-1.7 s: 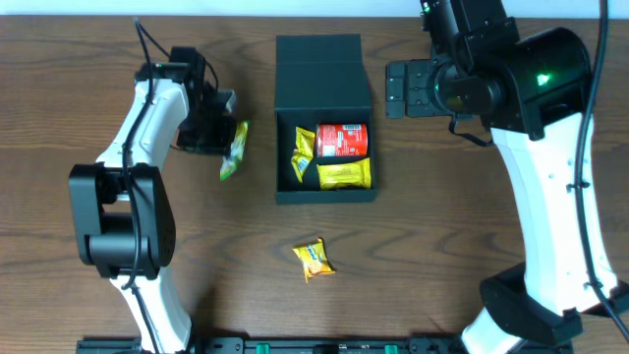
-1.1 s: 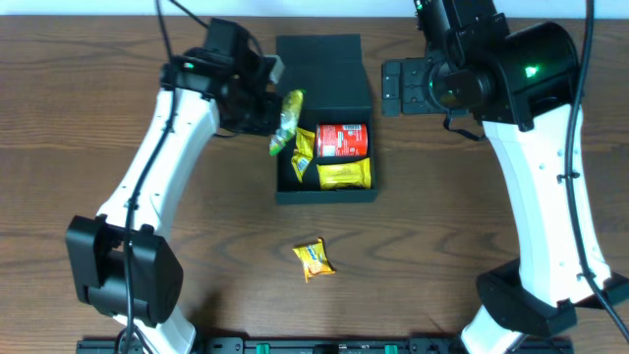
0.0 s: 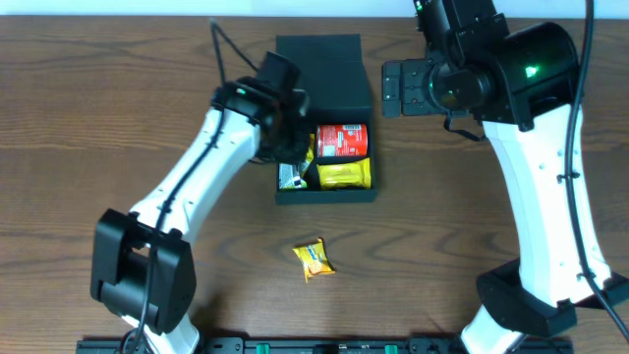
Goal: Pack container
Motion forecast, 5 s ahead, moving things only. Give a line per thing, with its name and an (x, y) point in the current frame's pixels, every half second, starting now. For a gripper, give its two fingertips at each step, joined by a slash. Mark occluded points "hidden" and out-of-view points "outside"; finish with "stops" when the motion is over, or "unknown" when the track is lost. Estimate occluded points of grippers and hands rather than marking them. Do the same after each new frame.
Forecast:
left gripper: (301, 150)/(297, 160) (301, 156)/(303, 164) (301, 161)/(309, 168) (300, 163)/(311, 170) (296, 166)/(306, 173) (244, 191)/(264, 201) (168, 229)/(202, 242) (129, 233)/(196, 248) (106, 231)/(197, 246) stops
right gripper: (385, 67)/(385, 110) (385, 67)/(385, 110) (385, 67)/(385, 110) (385, 68)/(385, 111) (384, 69)/(385, 113) (394, 117)/(396, 160) (385, 201)/(392, 241) (320, 248)/(336, 281) (285, 268)/(304, 296) (279, 264)/(298, 290) (283, 256)/(299, 283)

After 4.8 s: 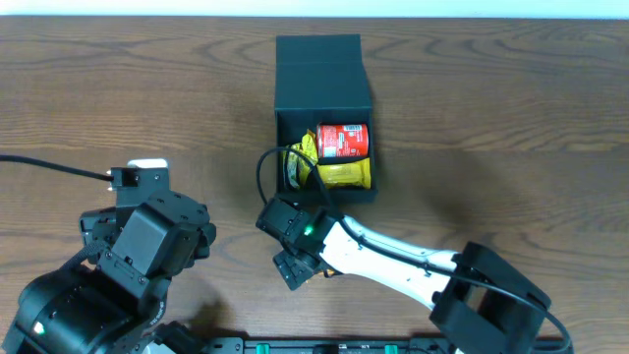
yellow-orange cracker packet: (313, 260) (313, 260) (313, 260) (313, 262) (311, 255) (302, 230) hidden hidden hidden hidden (341, 158)
left gripper: (103, 231)/(197, 246) (103, 231)/(197, 246) (103, 231)/(197, 246) (103, 231)/(197, 246) (103, 231)/(197, 246) (103, 231)/(197, 246) (103, 231)/(197, 246) (103, 231)/(197, 246) (103, 231)/(197, 246) (118, 215)/(210, 230) (161, 165)/(231, 179)
right gripper: (281, 258)/(298, 285) (286, 255)/(301, 281) (291, 252)/(304, 276) (296, 253)/(305, 272) (294, 246)/(303, 266) (289, 222)/(296, 243) (302, 181)/(309, 200) (322, 156)/(329, 173) (327, 150)/(333, 169) (343, 127)/(347, 148) (385, 88)/(386, 105)

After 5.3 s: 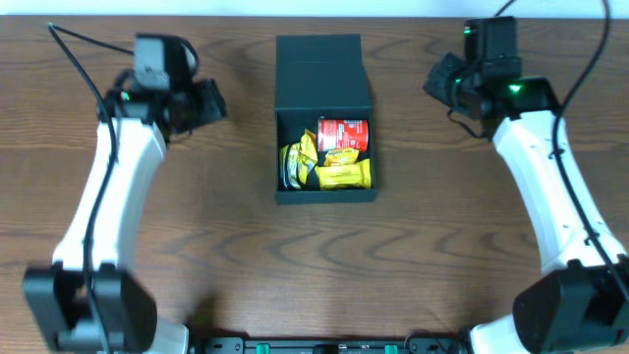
green-yellow snack packet: (291, 165) (291, 165) (291, 165) (291, 165) (287, 152) (285, 139) (289, 150) (294, 163) hidden hidden hidden
yellow-orange cracker packet: (341, 158) (341, 158) (341, 158) (341, 158) (337, 150) (335, 142) (339, 150) (343, 159) hidden hidden hidden
dark green box with hinged lid: (324, 120) (324, 120) (324, 120) (325, 120) (324, 103) (326, 90) (328, 106) (329, 134) (328, 152) stops
small yellow candy packet: (308, 155) (308, 155) (308, 155) (308, 155) (304, 143) (304, 131) (307, 143) (311, 157) hidden hidden hidden
red can: (343, 135) (343, 135) (343, 135) (343, 135) (341, 126) (341, 118) (344, 126) (348, 136) hidden hidden hidden
yellow snack bar: (344, 176) (344, 176) (344, 176) (344, 176) (338, 167) (334, 160) (339, 168) (344, 177) hidden hidden hidden
left gripper: (215, 100)/(222, 113) (237, 82)/(240, 88) (254, 89)/(256, 93) (269, 92)/(270, 97) (275, 73)/(276, 78) (280, 51)/(280, 56) (291, 52)/(291, 57) (302, 58)/(302, 61) (293, 31)/(293, 36) (238, 49)/(237, 59) (192, 79)/(190, 94)
right gripper: (429, 82)/(427, 90) (415, 91)/(414, 97) (393, 86)/(392, 91) (380, 93)/(379, 98) (377, 81)/(377, 87) (381, 65)/(381, 71) (372, 59)/(372, 63) (360, 55)/(360, 59) (361, 45)/(361, 49) (382, 50)/(383, 55) (401, 65)/(403, 72)

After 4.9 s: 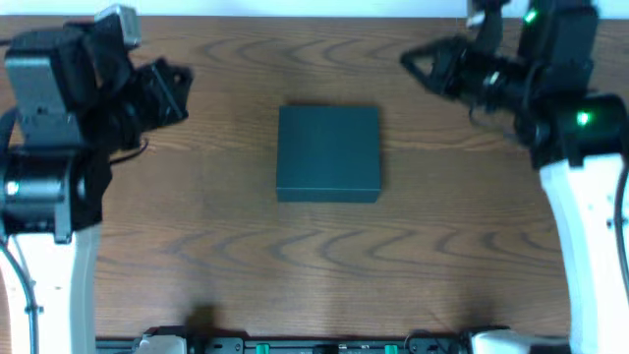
dark green box with hinged lid: (328, 153) (328, 153) (328, 153) (327, 153) (325, 147) (327, 136) (328, 132) (328, 132) (332, 132) (340, 127) (341, 115)
left gripper: (187, 73)/(185, 88) (214, 103)/(213, 115) (241, 132)/(241, 141) (265, 156)/(266, 162) (274, 145)/(274, 151) (288, 137)/(288, 144) (287, 114)/(286, 121) (277, 116)/(276, 122) (279, 131)/(279, 138) (291, 126)/(291, 132) (295, 114)/(295, 120)
right gripper: (403, 57)/(405, 64) (396, 96)/(397, 103) (388, 136)/(388, 143) (378, 166)/(377, 173) (372, 156)/(371, 162) (377, 138)/(377, 144) (383, 127)/(383, 133) (386, 131)/(386, 136) (388, 136)/(388, 142) (391, 133)/(391, 138) (392, 120)/(392, 126)

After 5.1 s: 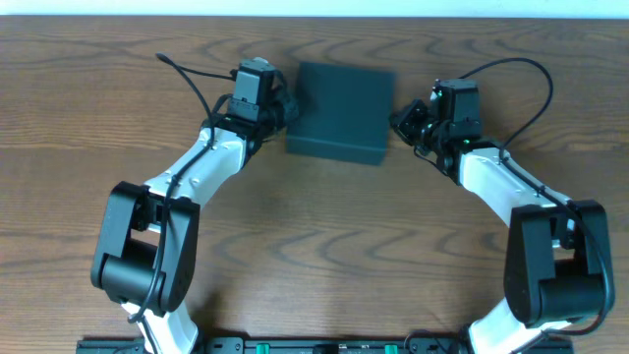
dark green box with hinged lid: (341, 113) (328, 114) (328, 114) (328, 114) (331, 115) (331, 128) (330, 140) (330, 145) stops
left gripper: (296, 111)/(296, 117) (299, 119)/(299, 126) (257, 105)/(257, 111) (268, 112)/(268, 118) (280, 117)/(280, 123) (280, 135)/(279, 141) (279, 150)/(278, 157) (278, 156)/(277, 163) (247, 143)/(246, 150) (196, 120)/(195, 129) (115, 172)/(158, 186)
right gripper: (391, 118)/(391, 124) (378, 123)/(378, 129) (388, 128)/(388, 133) (382, 130)/(382, 136) (378, 136)/(378, 142) (380, 145)/(380, 151) (381, 154)/(381, 160) (380, 157)/(381, 163) (408, 151)/(408, 157) (453, 140)/(452, 148) (512, 184)/(547, 199)

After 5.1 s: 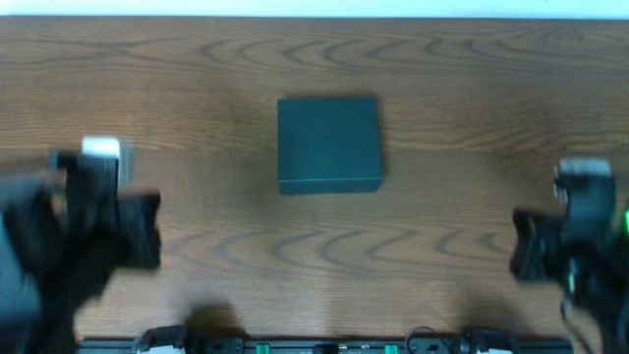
left gripper: (84, 202)/(156, 199) (106, 256)/(184, 256) (122, 172)/(192, 164) (149, 179)/(204, 174) (168, 194)/(215, 190) (174, 211)/(218, 209) (164, 204)/(210, 199) (160, 200)/(207, 195) (158, 199)/(205, 195) (157, 198)/(206, 195) (152, 196)/(207, 197)
right gripper: (518, 214)/(580, 211) (486, 252)/(567, 245) (449, 187)/(515, 174) (431, 195)/(489, 180) (421, 203)/(473, 190) (422, 213)/(473, 206) (431, 206)/(487, 196) (433, 204)/(490, 193) stops

